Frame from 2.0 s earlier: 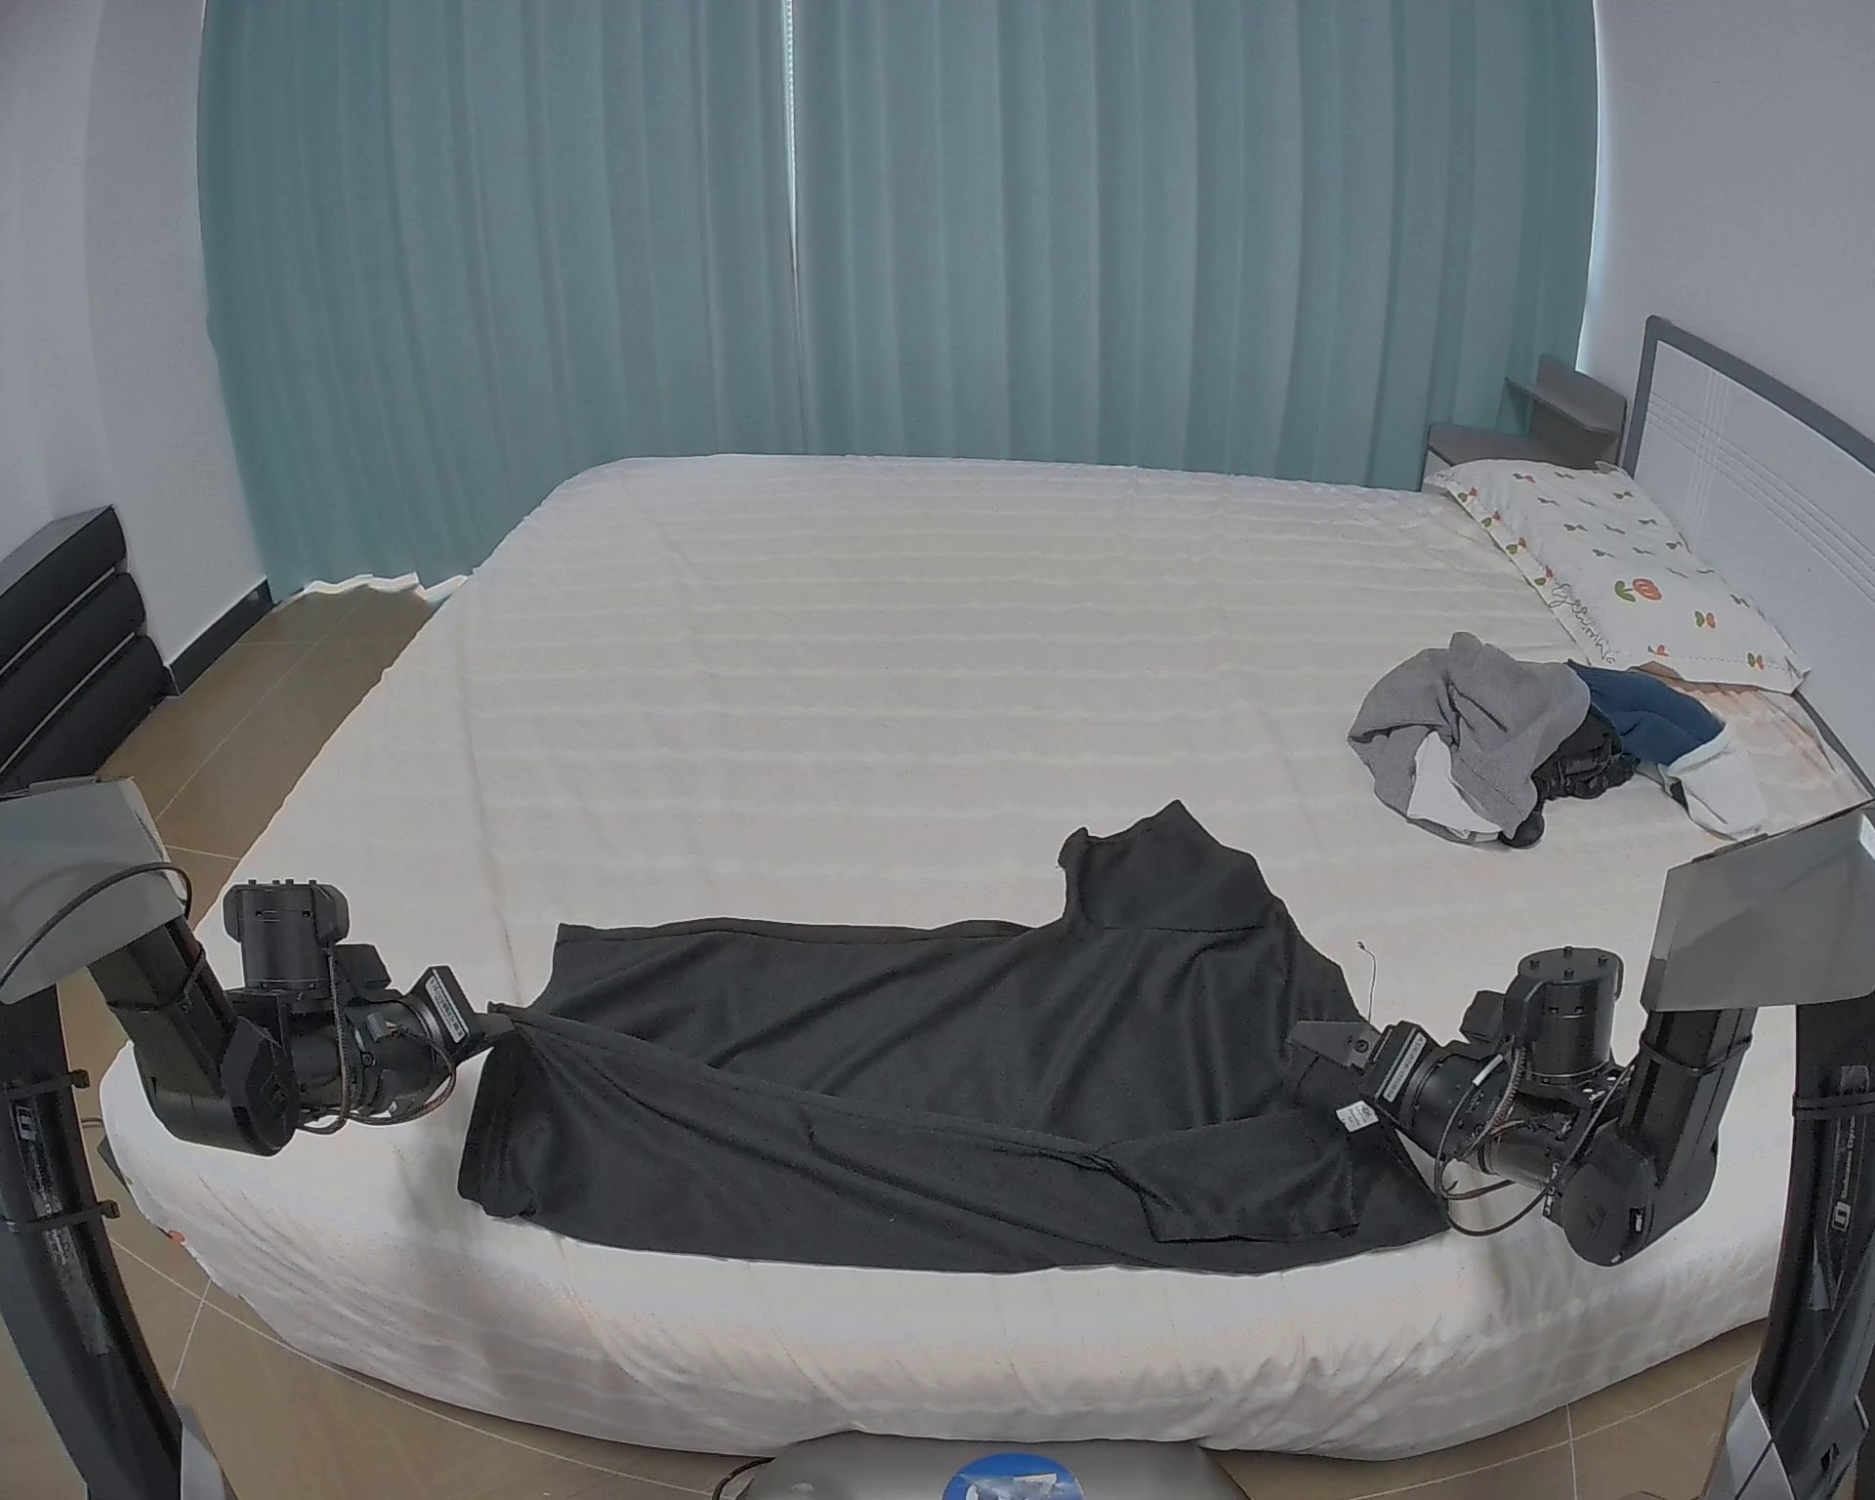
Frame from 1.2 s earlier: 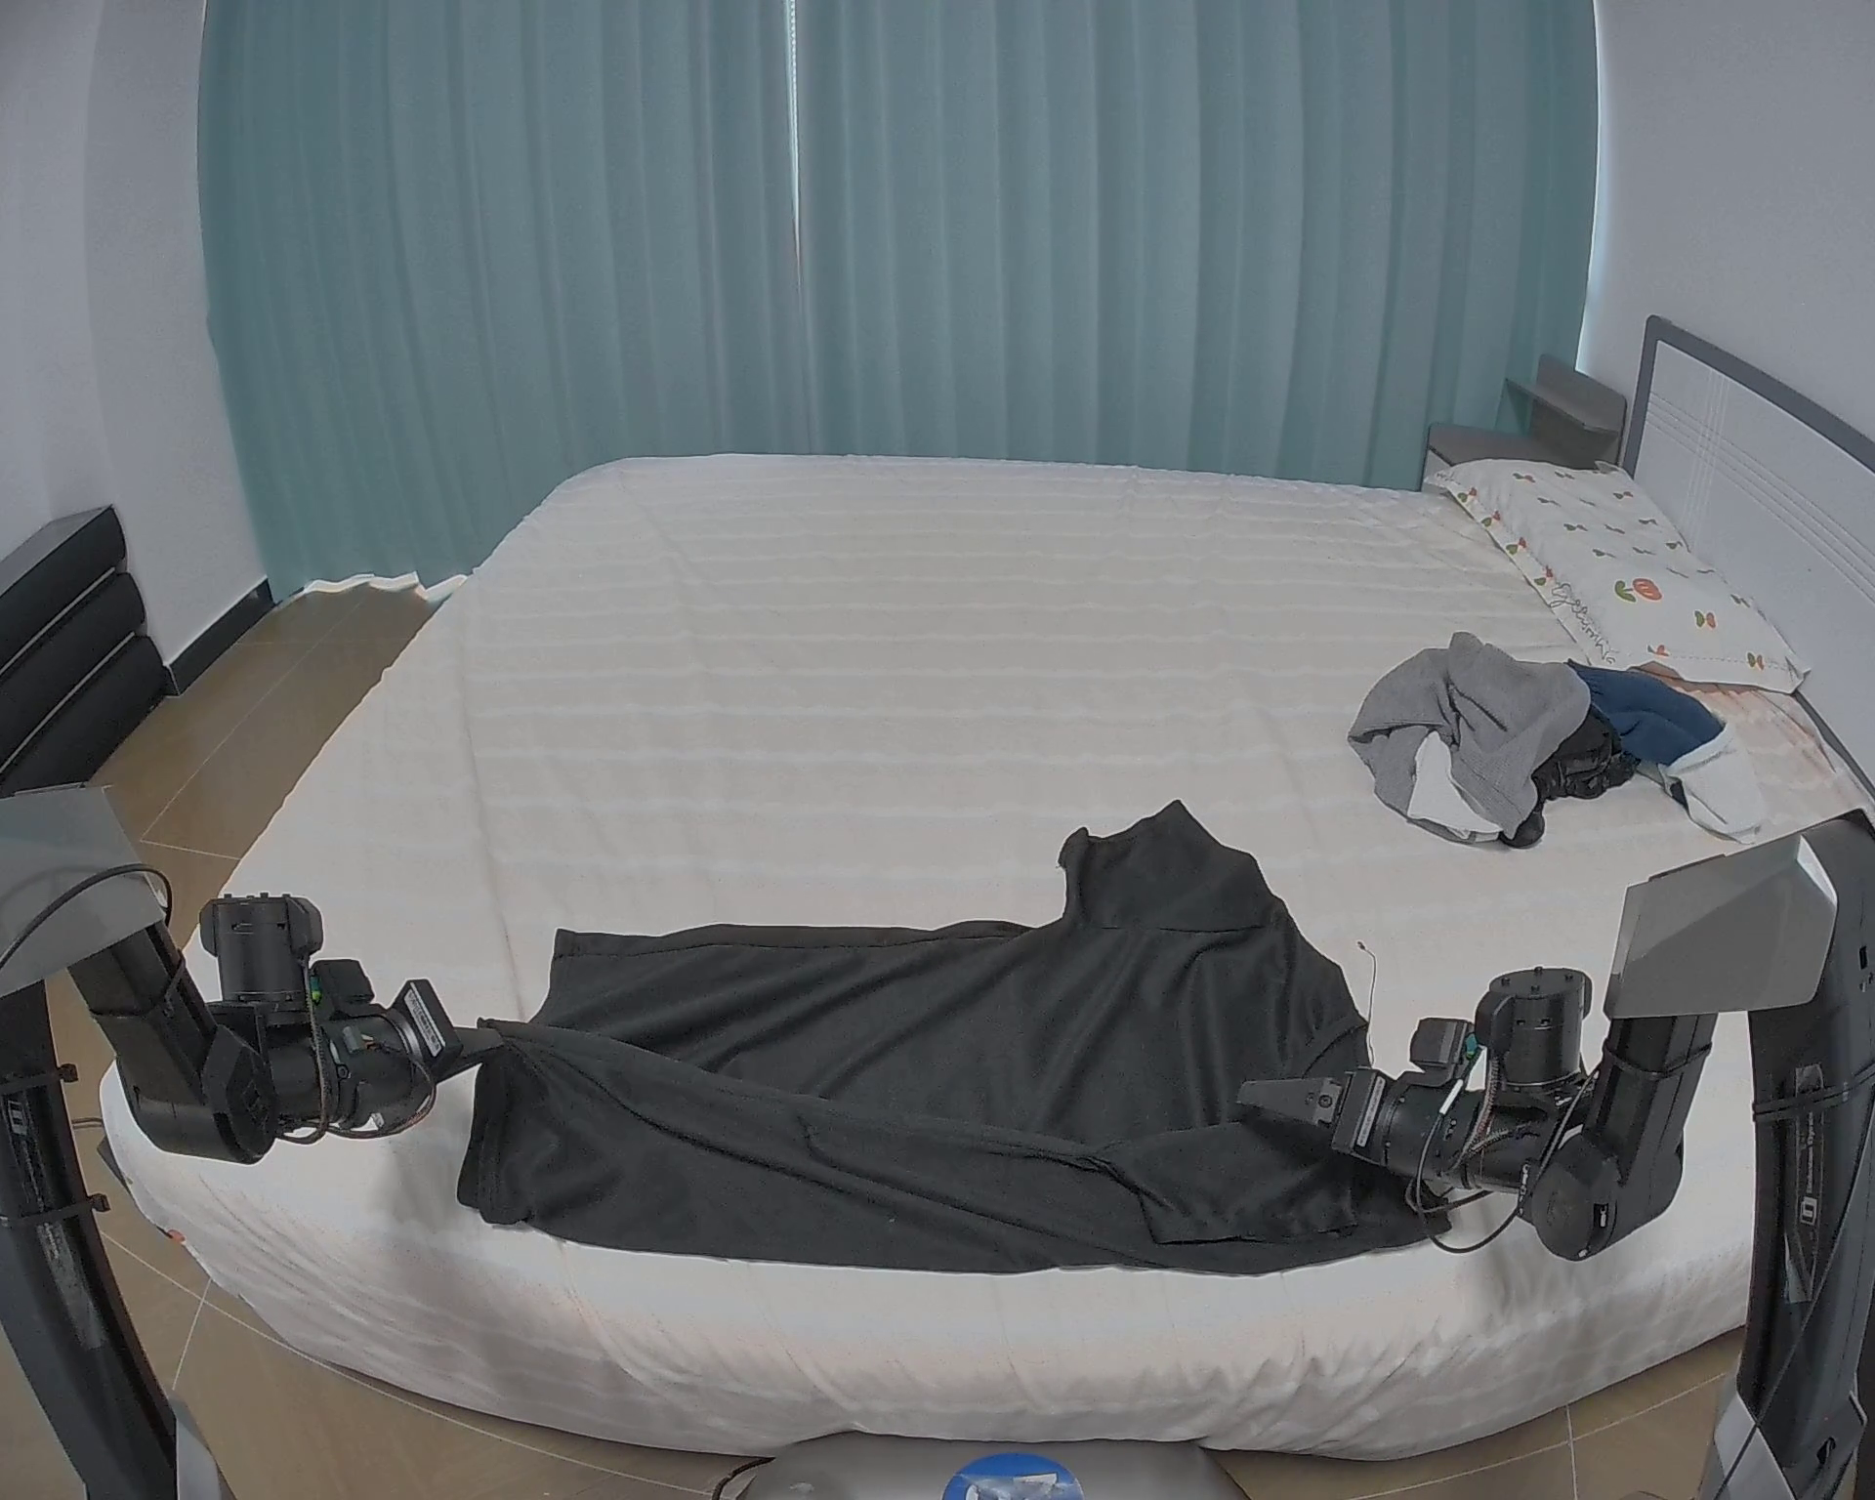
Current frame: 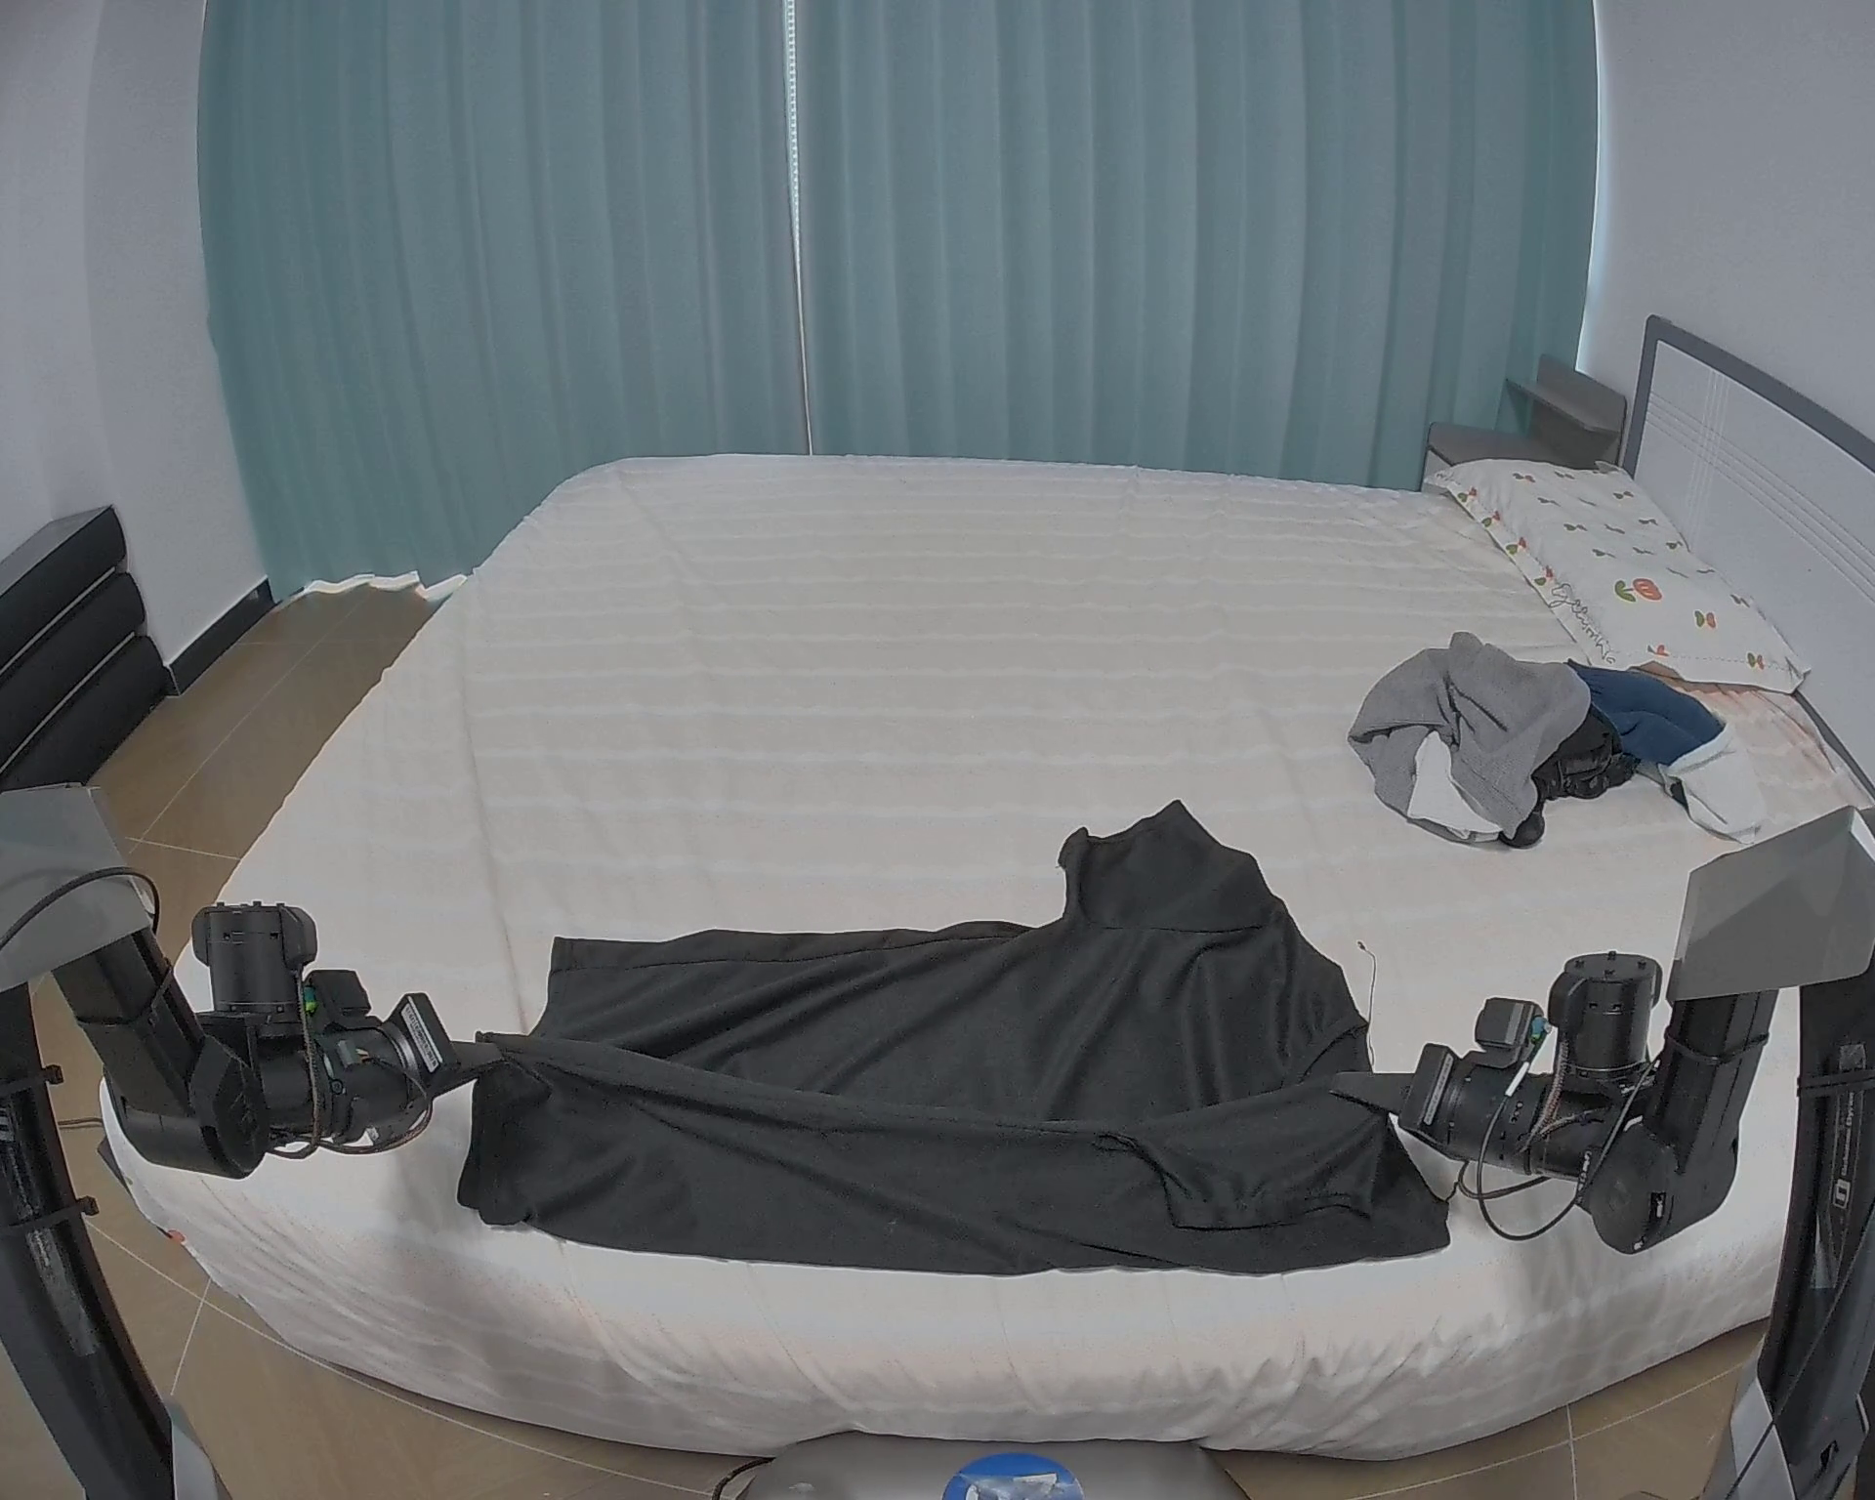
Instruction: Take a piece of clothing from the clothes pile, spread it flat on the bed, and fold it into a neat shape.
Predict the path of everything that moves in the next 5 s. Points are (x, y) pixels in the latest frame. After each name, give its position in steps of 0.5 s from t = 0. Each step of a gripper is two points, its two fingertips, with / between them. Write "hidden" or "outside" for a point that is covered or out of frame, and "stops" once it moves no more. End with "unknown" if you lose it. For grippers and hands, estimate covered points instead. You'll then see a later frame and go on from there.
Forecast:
robot's left gripper: (493, 1062)/(497, 1058) (469, 1078)/(474, 1075) (436, 1109)/(441, 1108) (412, 1142)/(417, 1141) (406, 1172)/(412, 1171) (400, 1205)/(406, 1205) (394, 1174)/(400, 1174) (438, 1143)/(444, 1141) (481, 1134)/(487, 1132) (496, 1143)/(501, 1141) (499, 1114)/(504, 1111)
robot's right gripper: (1346, 1068)/(1349, 1070) (1419, 1070)/(1421, 1072) (1447, 1091)/(1450, 1093) (1461, 1097)/(1463, 1099) (1466, 1160)/(1469, 1161) (1472, 1210)/(1476, 1211) (1457, 1165)/(1461, 1166) (1412, 1086)/(1416, 1087) (1392, 1083)/(1396, 1084) (1374, 1082)/(1378, 1084) (1382, 1062)/(1386, 1064)

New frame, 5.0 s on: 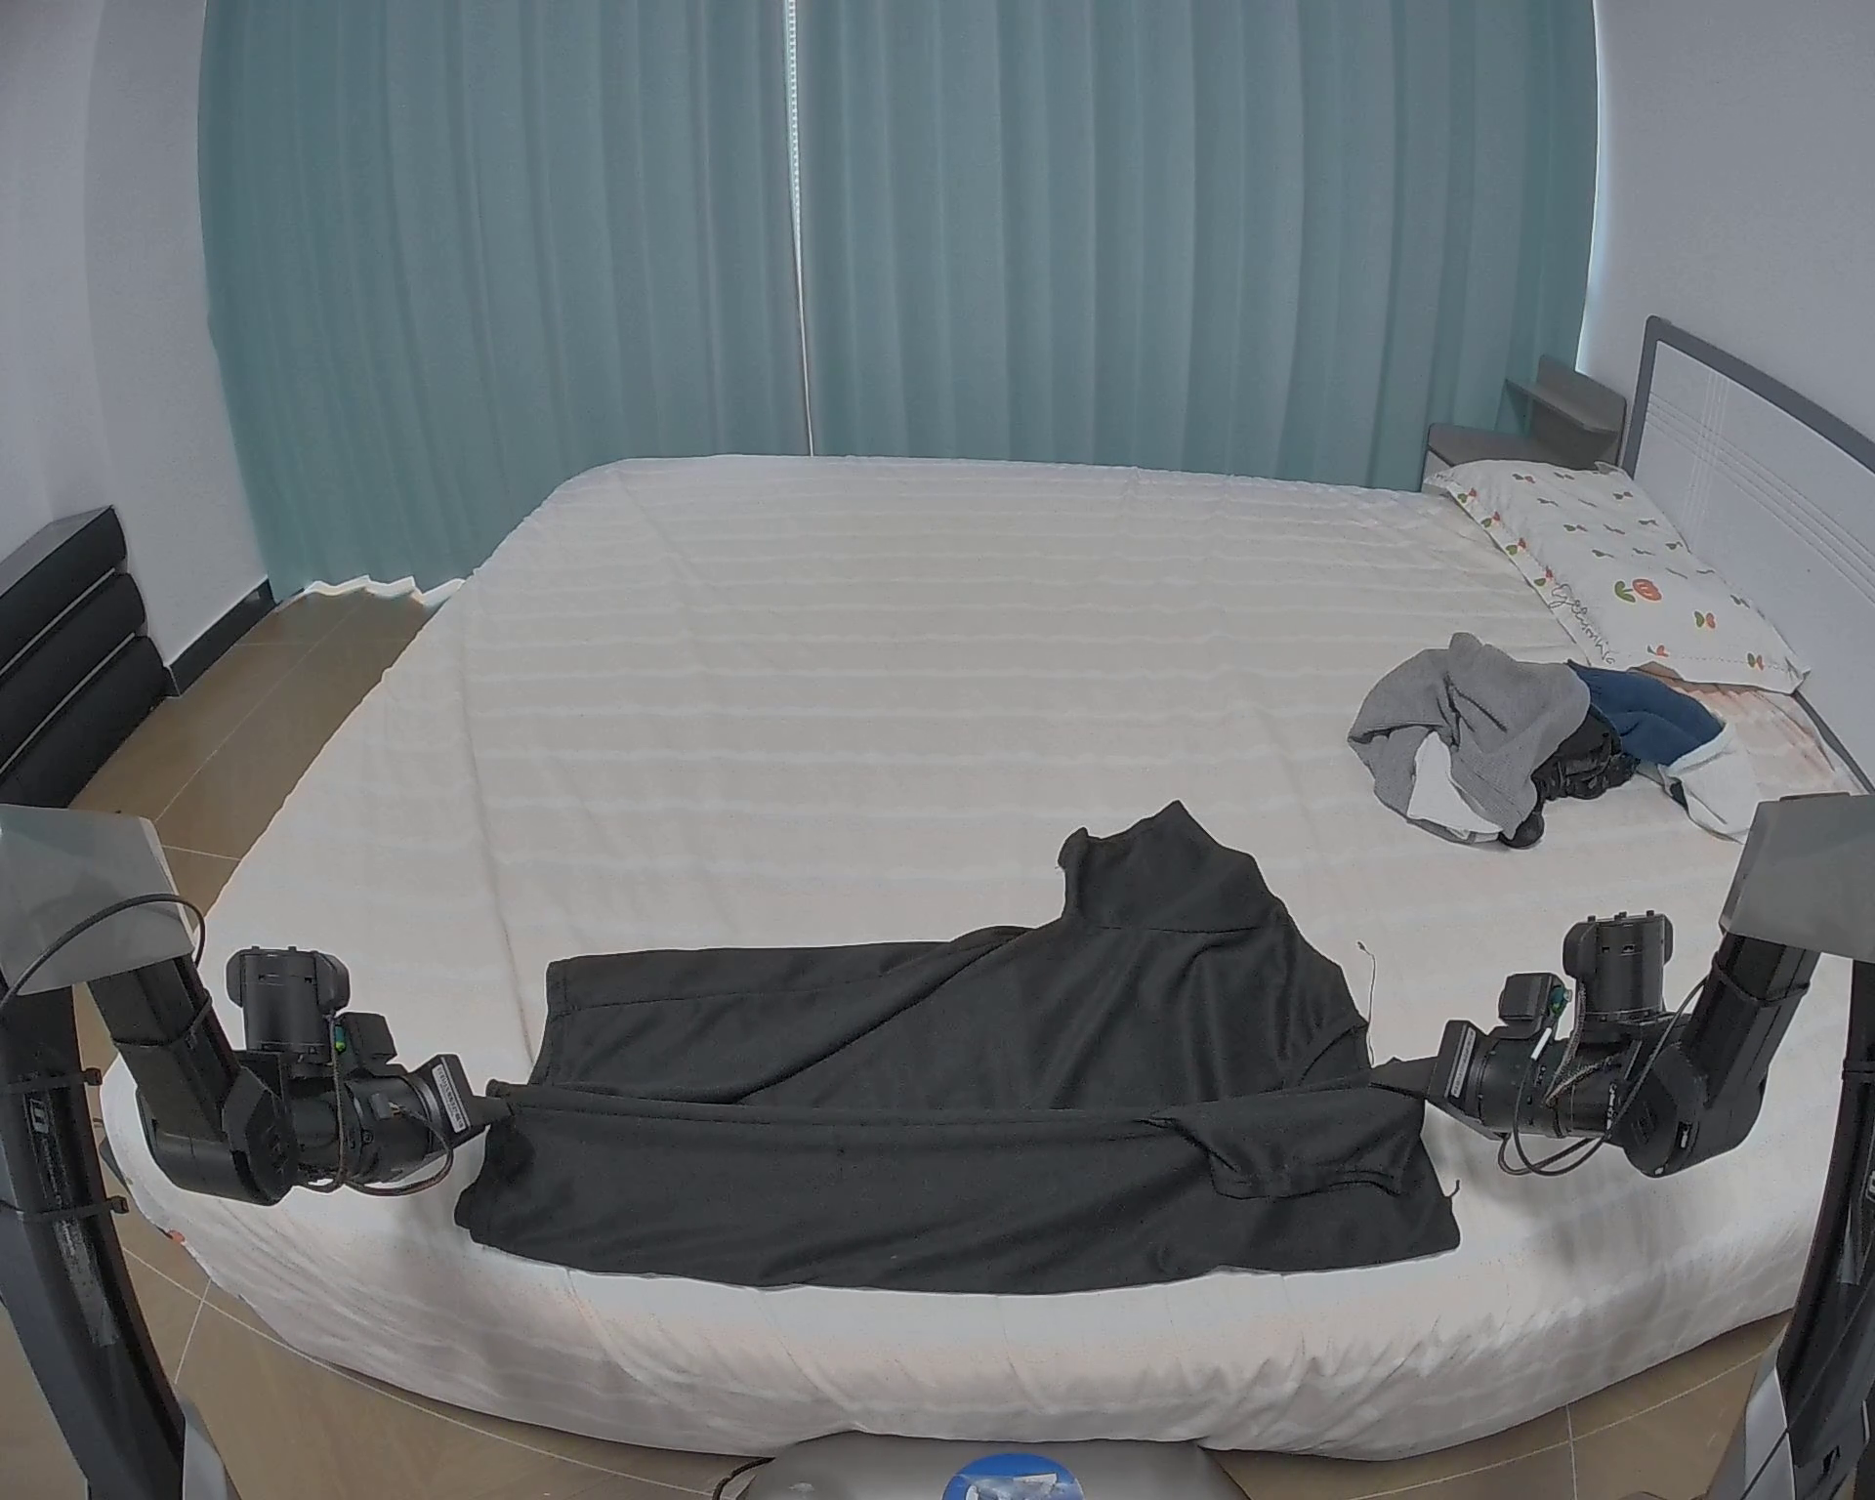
black T-shirt: (987, 1093) (987, 1093) (987, 1093) (987, 1093) (999, 1093) (1011, 1119) (1013, 1137) stops
robot's left gripper: (499, 1114)/(504, 1111) (478, 1138)/(546, 1103) (466, 1145)/(543, 1081) (453, 1129)/(523, 1053) (451, 1130)/(520, 1053) (457, 1117)/(526, 1038) (487, 1056)/(555, 977) (541, 1059)/(626, 1001) (562, 1070)/(651, 1018) (592, 1040)/(598, 1037) (578, 976)/(584, 971)
robot's right gripper: (1382, 1062)/(1386, 1064) (1360, 1070)/(1389, 1086) (1364, 994)/(1429, 1056) (1353, 958)/(1419, 1023) (1345, 959)/(1412, 1023) (1332, 960)/(1400, 1023) stops

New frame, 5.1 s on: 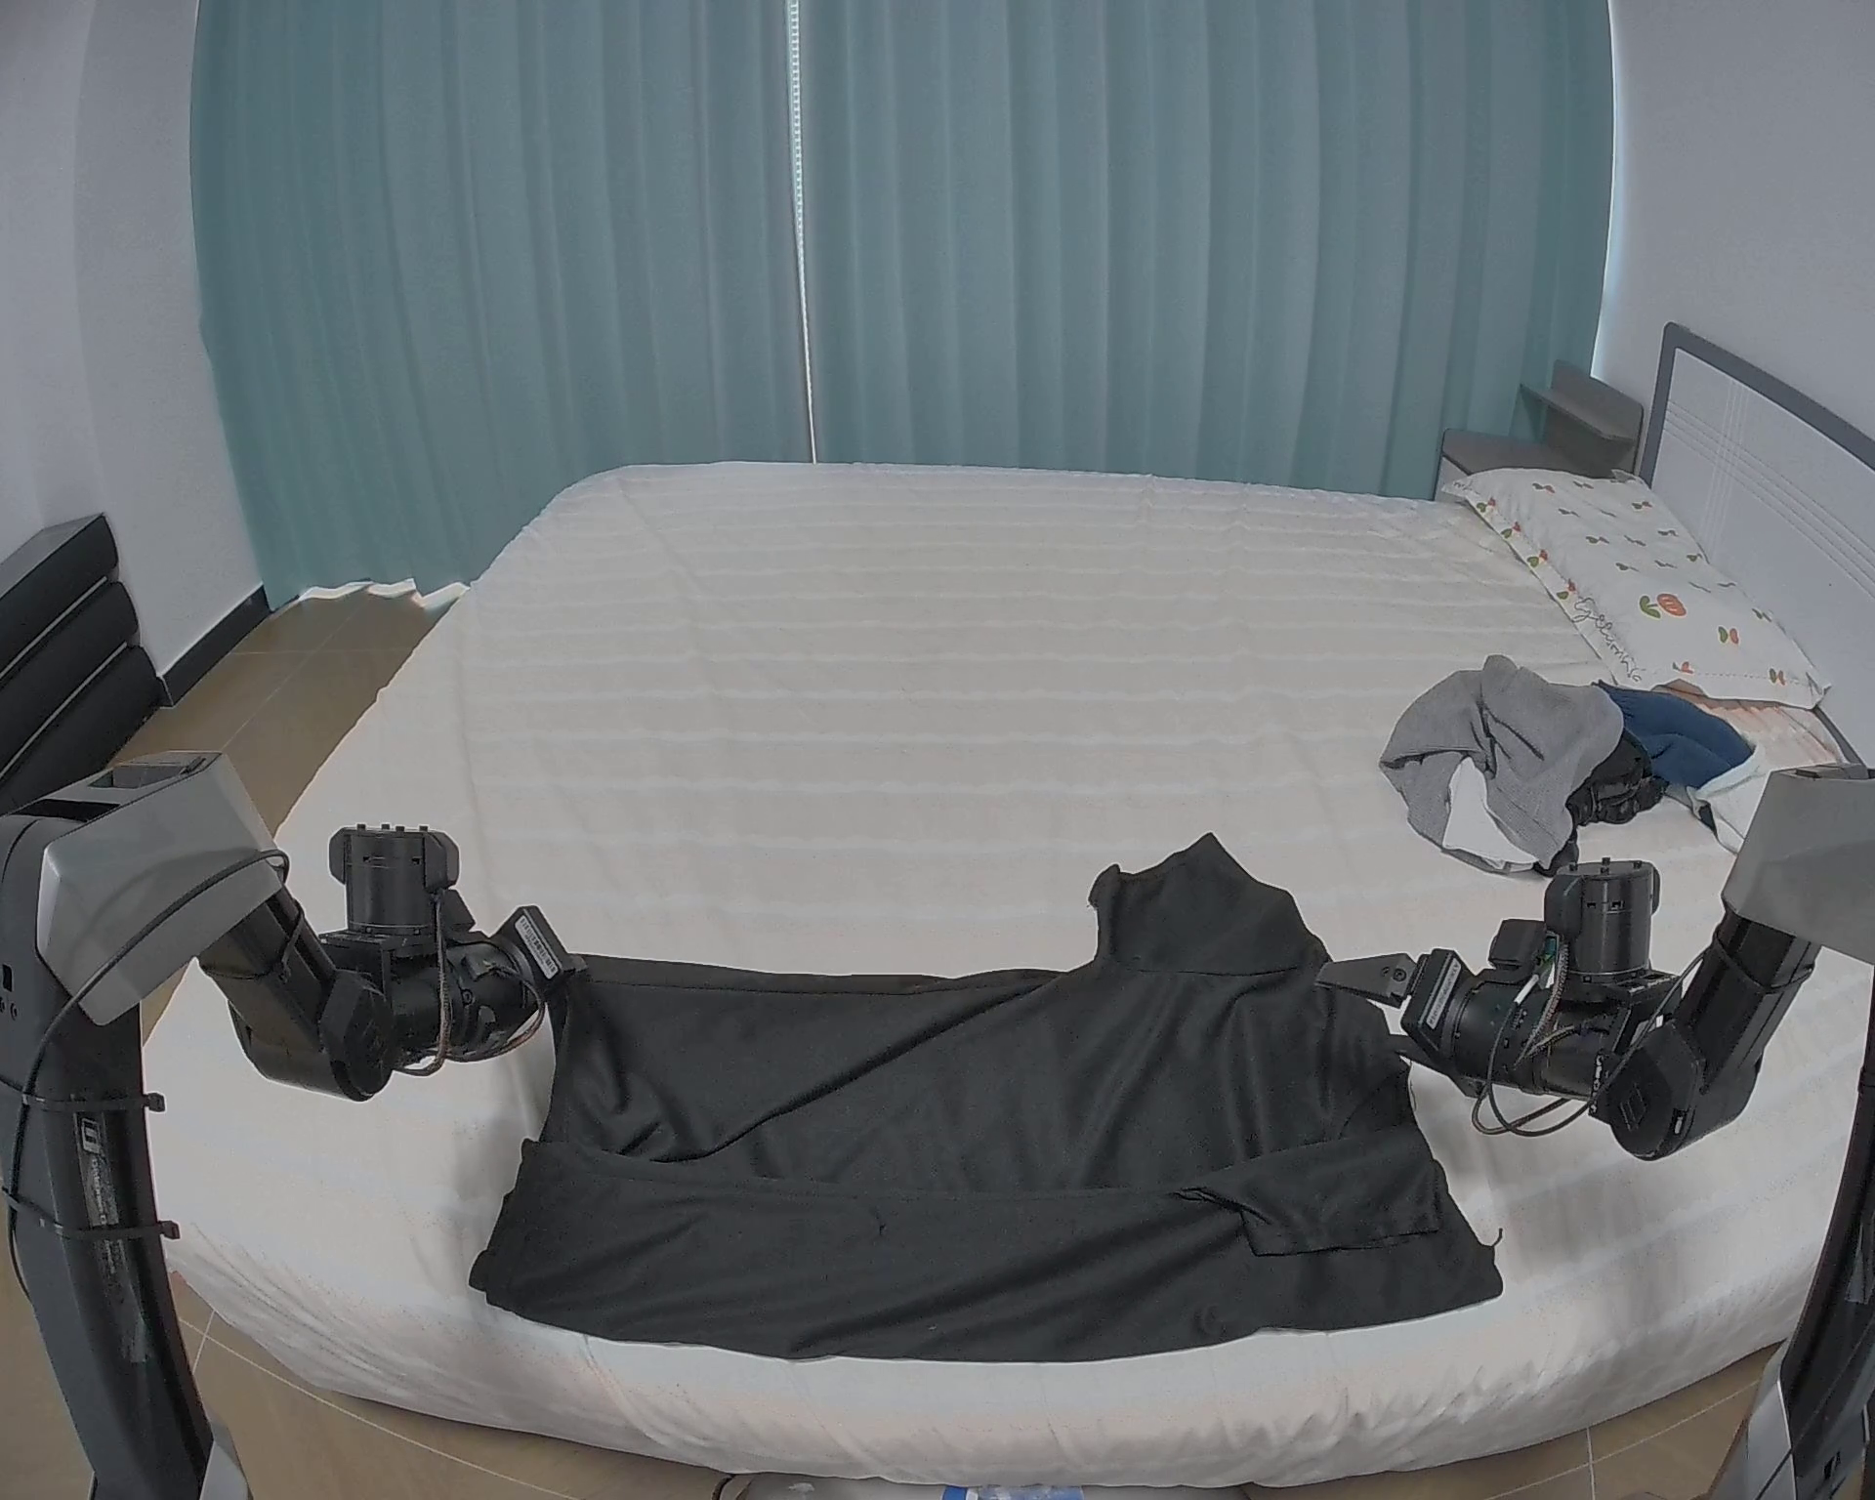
black T-shirt: (1005, 1140) (990, 1130) (987, 1128) (987, 1128) (987, 1125) (984, 1111) (981, 1095) (981, 1088) (979, 1075) (979, 1072) (973, 1059)
robot's left gripper: (576, 973)/(581, 967) (555, 909)/(559, 903) (557, 888)/(560, 882) (562, 911)/(566, 905) (563, 911)/(566, 905) (551, 903)/(554, 897) (539, 893)/(544, 888) (513, 907)/(518, 902) (512, 882)/(517, 877) stops
robot's right gripper: (1327, 961)/(1393, 1027) (1326, 921)/(1392, 986) (1273, 862)/(1349, 924) (1237, 869)/(1315, 924) (1293, 859)/(1297, 863) (1326, 818)/(1330, 822) (1350, 793)/(1353, 797) (1373, 802)/(1376, 806) (1392, 789)/(1395, 794) stops

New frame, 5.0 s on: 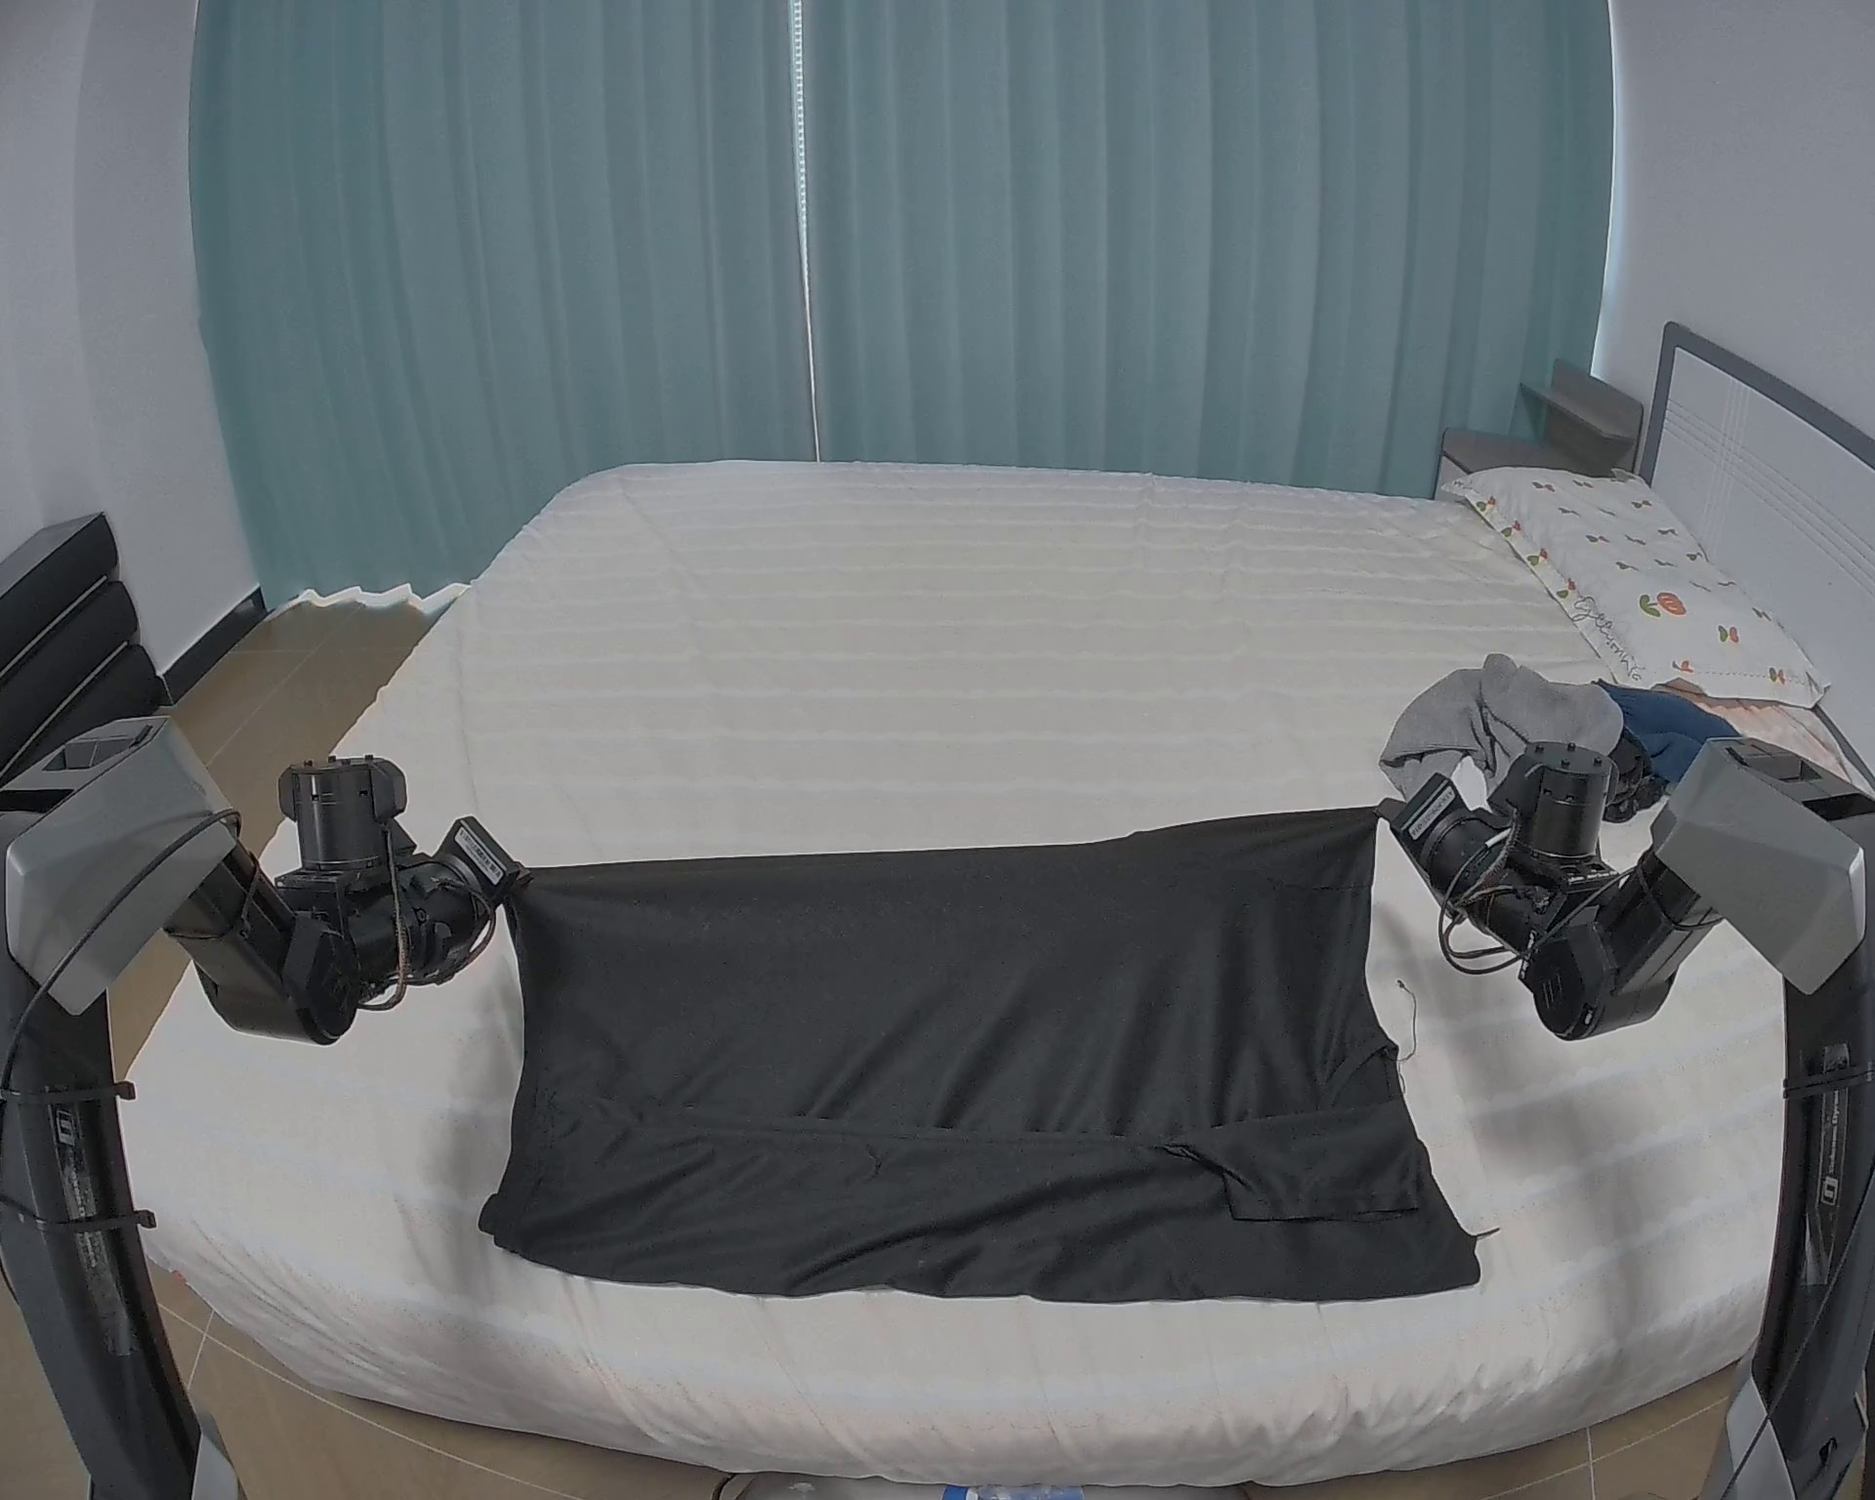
black T-shirt: (973, 1058) (973, 1092) (971, 1111) (967, 1078) (970, 1093) (975, 1131) (979, 1149) stops
robot's left gripper: (515, 883)/(519, 877) (505, 936)/(510, 931) (499, 978)/(505, 974) (512, 878)/(517, 872) (516, 912)/(520, 906) (509, 1036)/(515, 1033) (516, 1087)/(523, 1085) (471, 1112)/(569, 1073) (463, 1033)/(544, 963) (513, 1031)/(591, 963) (543, 1029)/(574, 1003)
robot's right gripper: (1395, 798)/(1397, 803) (1387, 854)/(1389, 858) (1406, 933)/(1409, 937) (1421, 823)/(1424, 827) (1416, 862)/(1419, 866) (1413, 967)/(1416, 970) (1402, 1054)/(1406, 1056) (1371, 1028)/(1435, 1068) (1352, 941)/(1401, 1022) (1336, 942)/(1382, 1024) (1326, 960)/(1374, 1039)

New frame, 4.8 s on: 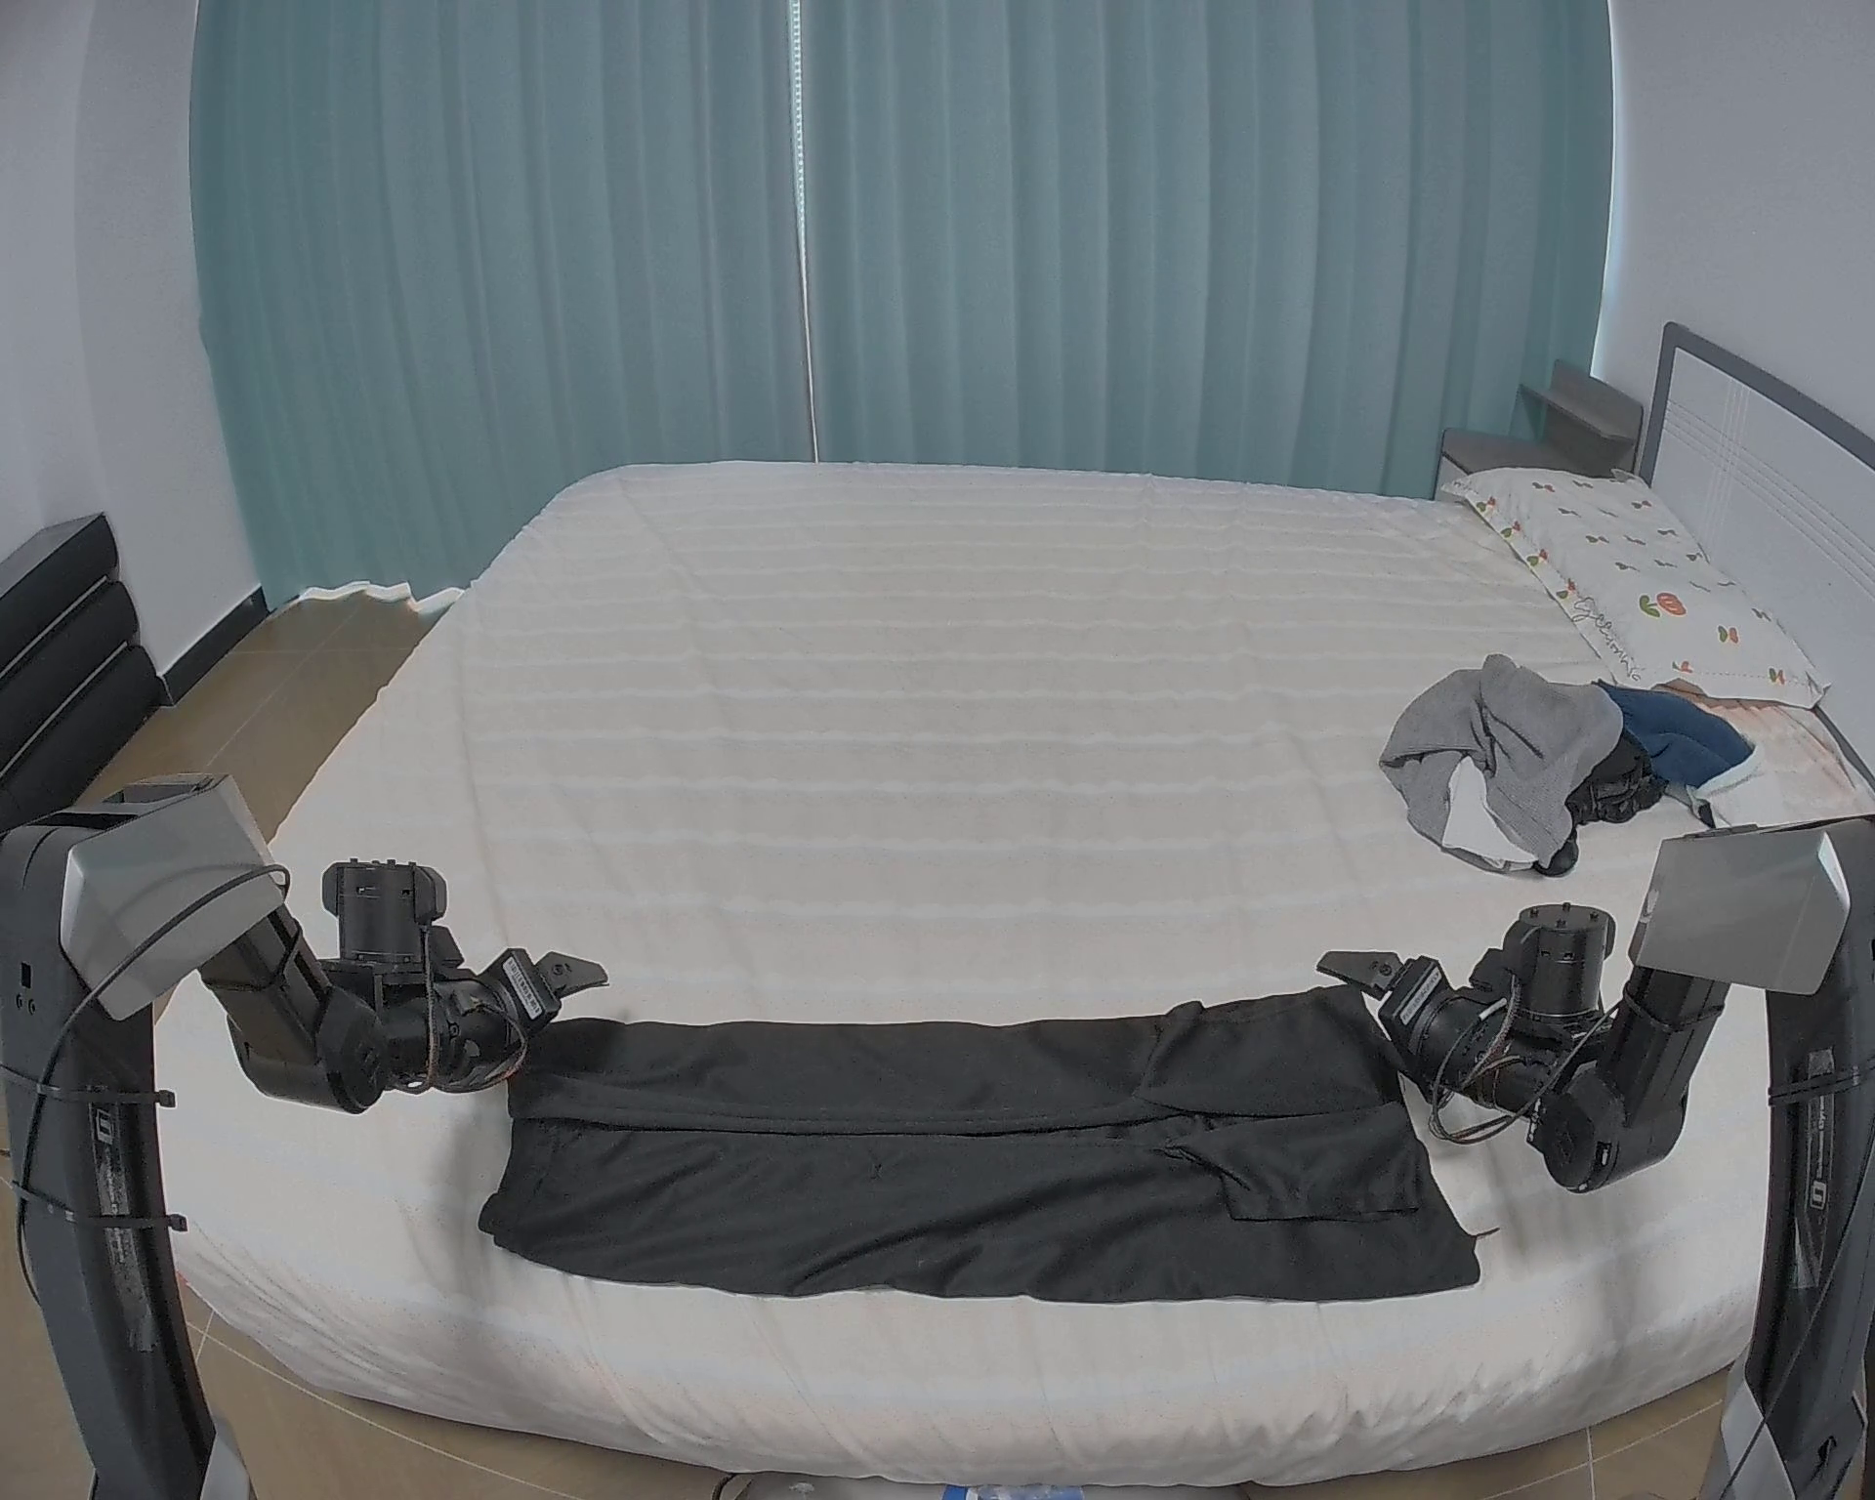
robot's left gripper: (524, 1046)/(602, 980) (534, 1019)/(539, 1015) (529, 996)/(532, 992) (528, 999)/(532, 995) (528, 1001)/(532, 996) (528, 1002)/(532, 997) (490, 1036)/(553, 957) (478, 1093)/(554, 1036) (512, 1119)/(592, 1069) (538, 1102)/(542, 1100) (512, 1100)/(517, 1098)
robot's right gripper: (1329, 951)/(1377, 1031) (1326, 961)/(1374, 1040) (1337, 950)/(1384, 1030) (1342, 945)/(1389, 1024) (1369, 990)/(1371, 995) (1387, 972)/(1389, 976) (1371, 930)/(1411, 1016) (1383, 912)/(1412, 1008) (1374, 928)/(1407, 1021) stops

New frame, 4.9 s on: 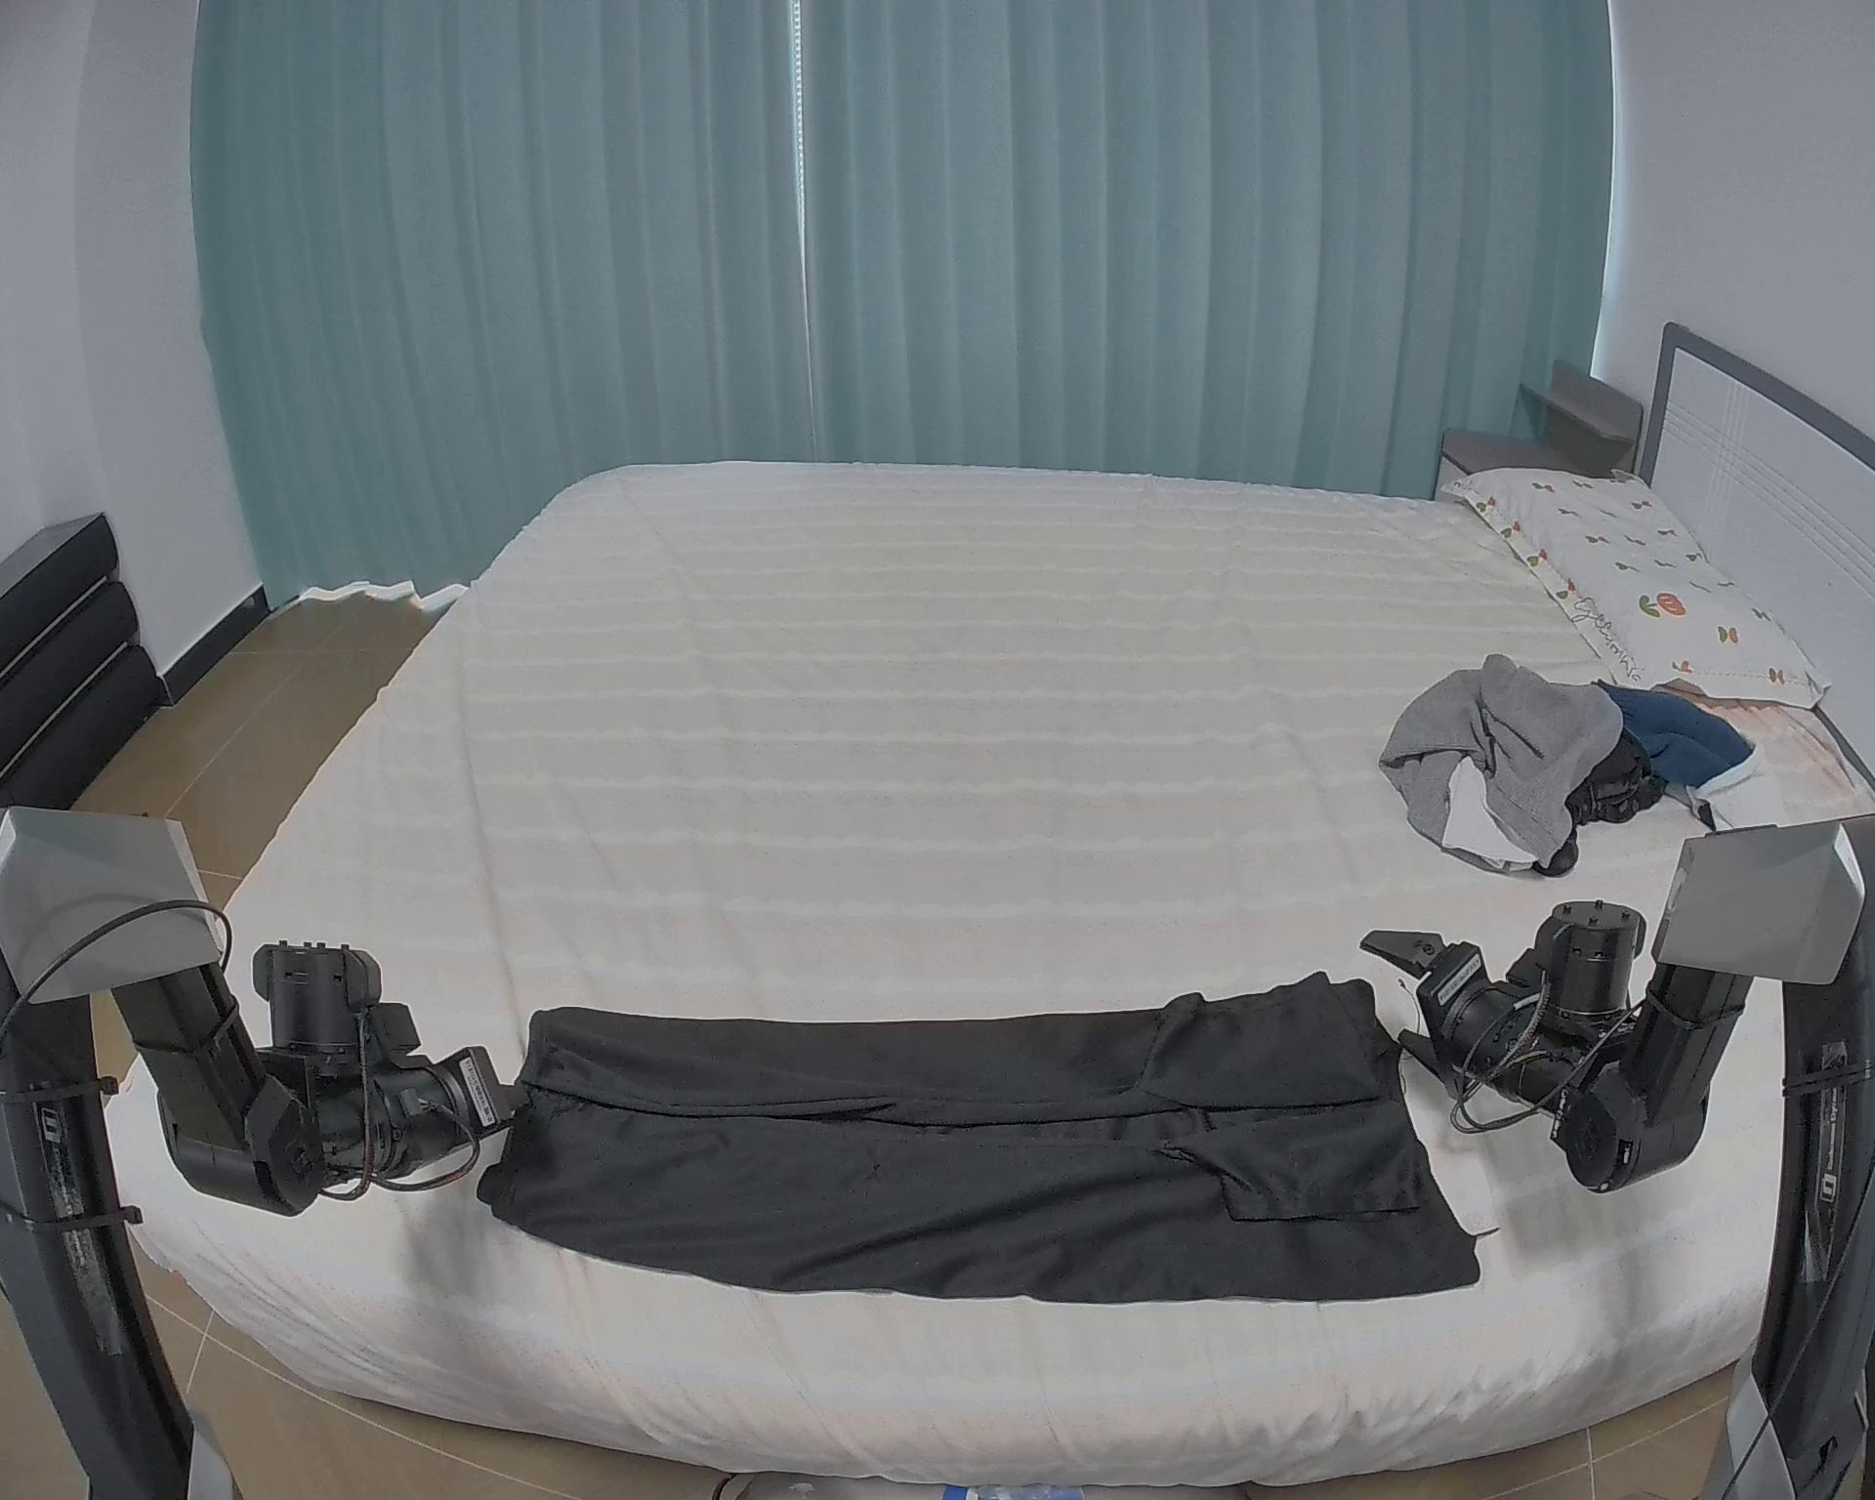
robot's left gripper: (520, 1101)/(525, 1098) (503, 1099)/(508, 1097) (456, 1102)/(541, 1052) (473, 1055)/(538, 971) (496, 1031)/(551, 934) (528, 992)/(571, 877) (570, 1059)/(638, 966) (518, 1063)/(596, 981) (488, 1045)/(569, 983) (505, 1100)/(592, 1057) (531, 1109)/(615, 1072)
robot's right gripper: (1373, 930)/(1406, 1023) (1370, 935)/(1404, 1026) (1374, 928)/(1407, 1024) (1330, 932)/(1367, 1023) (1294, 886)/(1326, 975) (1254, 944)/(1296, 1024) (1265, 958)/(1310, 1040) (1275, 958)/(1319, 1041) (1314, 935)/(1356, 1021) (1302, 962)/(1347, 1045) (1301, 964)/(1346, 1047)

